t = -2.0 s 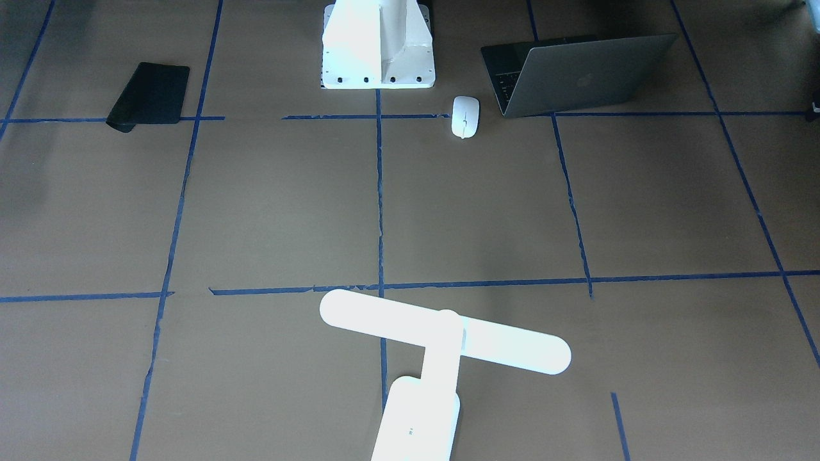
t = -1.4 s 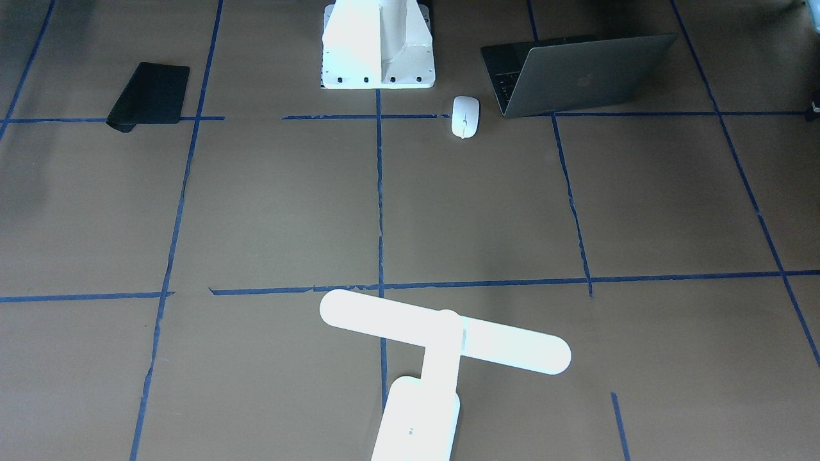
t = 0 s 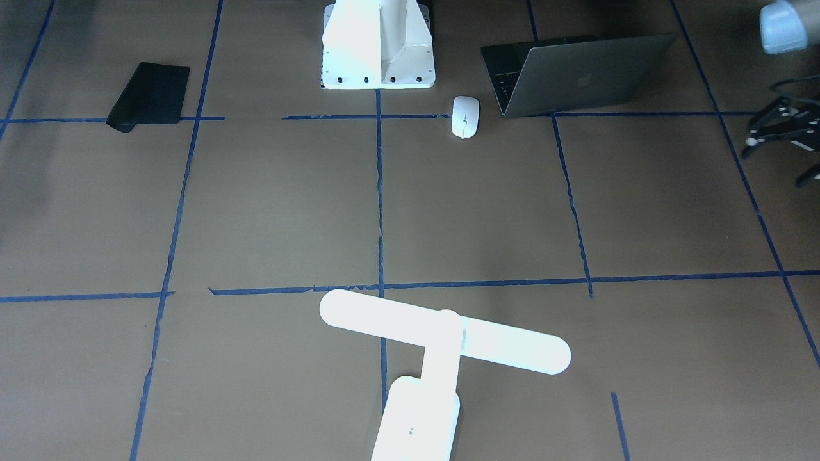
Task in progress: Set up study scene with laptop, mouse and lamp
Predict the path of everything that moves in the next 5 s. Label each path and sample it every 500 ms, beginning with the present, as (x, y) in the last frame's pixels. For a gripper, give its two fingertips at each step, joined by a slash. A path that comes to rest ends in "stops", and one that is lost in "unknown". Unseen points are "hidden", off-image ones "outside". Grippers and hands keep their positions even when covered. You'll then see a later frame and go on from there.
grey laptop: (573, 74) (573, 74) (573, 74) (573, 74) (573, 74) (563, 72) (553, 69) (574, 93) (598, 118) (580, 162) (528, 221)
robot's left gripper: (801, 182)/(749, 158) (671, 156)/(634, 119) (618, 79)/(592, 38) (634, 73)/(615, 36) (627, 69)/(610, 31) (608, 67)/(593, 34) (595, 67)/(590, 58) (605, 73)/(604, 71) (640, 92)/(639, 90) (603, 144)/(603, 141) (547, 212)/(546, 209)

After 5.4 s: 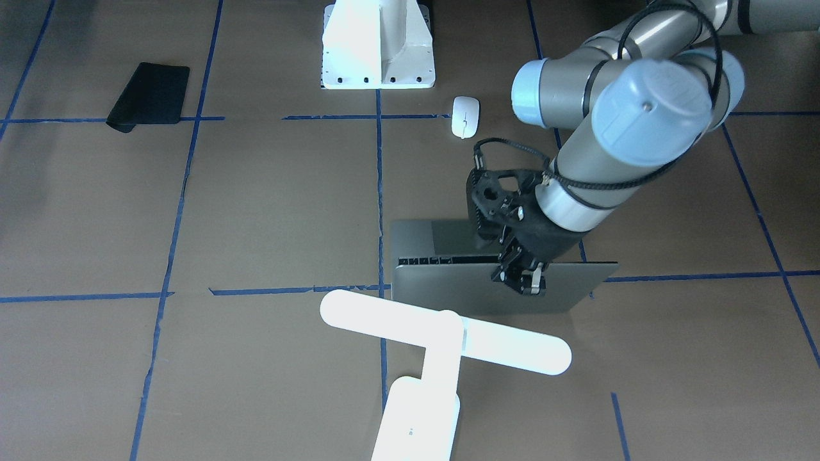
grey laptop: (486, 269) (479, 269) (472, 270) stops
robot's left gripper: (500, 274)/(499, 271) (498, 309)/(495, 287) (558, 309)/(545, 269) (684, 267)/(648, 224) (766, 239)/(718, 203) outside/(813, 174) outside outside outside outside outside
robot's right gripper: outside outside outside outside outside outside (12, 122)/outside (47, 110)/(5, 110) (80, 108)/(41, 109) (121, 110)/(83, 108) (136, 111)/(99, 109)

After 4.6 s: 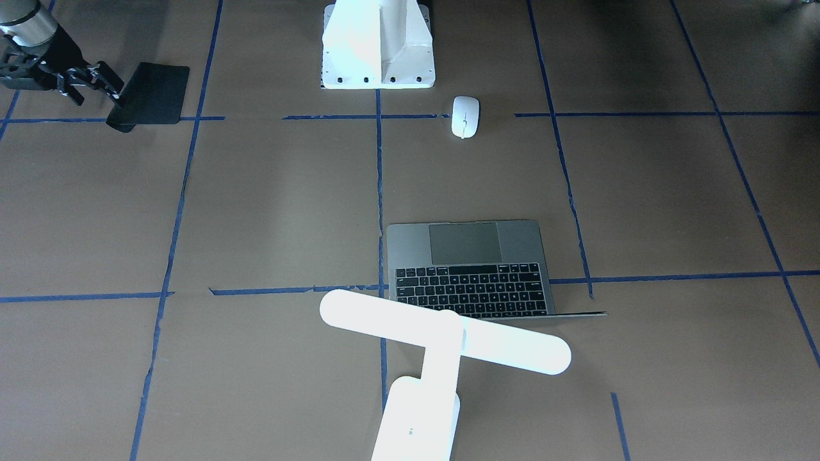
black mouse pad: (151, 96) (151, 96) (158, 102) (178, 121) (199, 141) (226, 165) (269, 204) (313, 243) (345, 273) stops
robot's left gripper: outside outside/(819, 142) outside/(819, 142) outside/(819, 142) outside/(819, 142) outside/(819, 141) outside outside/(819, 142) outside/(818, 142) outside/(815, 146) (777, 172)/(733, 150)
robot's right gripper: (125, 110)/(87, 108) (137, 112)/(99, 110) (135, 117)/(118, 116) (139, 113)/(138, 113) (161, 131)/(160, 131) (205, 182)/(204, 182) (269, 222)/(269, 222) (315, 280)/(314, 280) (325, 295)/(315, 293) (293, 298)/(251, 293) (188, 273)/(132, 278)

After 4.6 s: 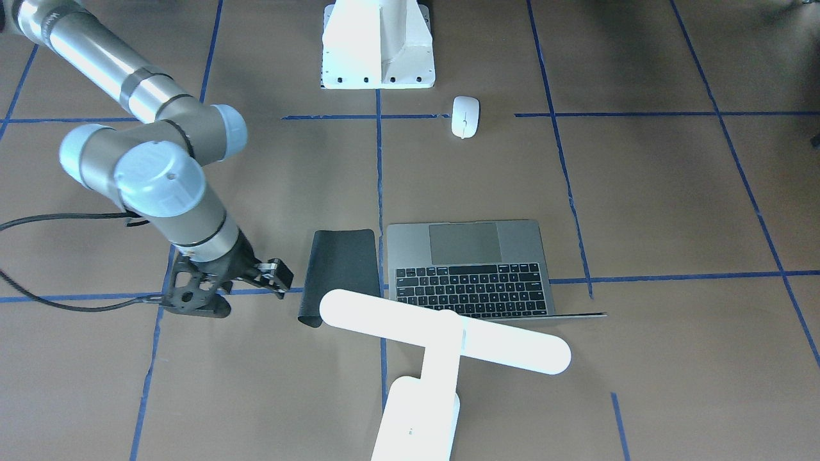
white computer mouse: (465, 117) (465, 117) (465, 117) (465, 117) (465, 117) (465, 117) (465, 117) (462, 120) (456, 127) (442, 143) (399, 192)
robot's left gripper: outside/(811, 146) (768, 171)/(723, 149) (686, 163)/(641, 146) (592, 156)/(549, 144) (522, 131)/(482, 121) (497, 110)/(460, 103) (485, 106)/(449, 99) (477, 110)/(444, 103) (477, 119)/(453, 115) (451, 131)/(424, 125) (407, 171)/(378, 166)
robot's right gripper: (284, 296)/(239, 292) (172, 268)/(115, 275) (13, 217)/outside outside outside stops

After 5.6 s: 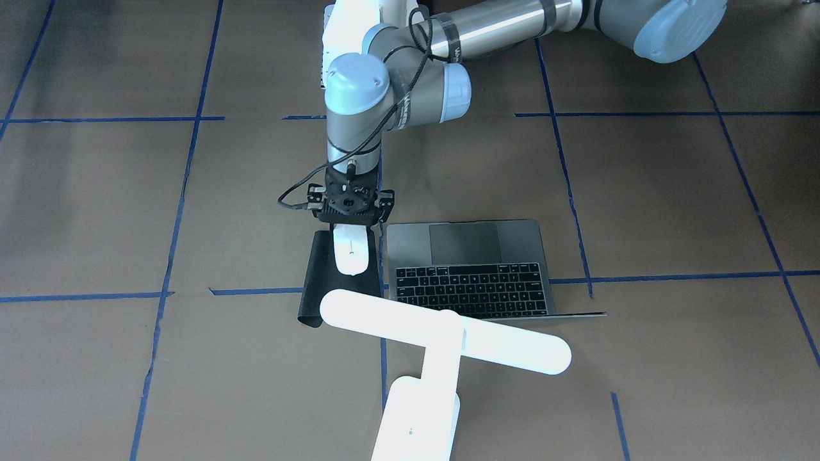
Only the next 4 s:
white computer mouse: (351, 248) (346, 258) (341, 268) stops
robot's left gripper: (368, 231)/(337, 229) (354, 260)/(323, 258) (353, 262)/(320, 259) (362, 249)/(316, 244) (433, 207)/(387, 199) (547, 198)/(500, 186) (722, 204)/(670, 190) outside/(798, 153) outside

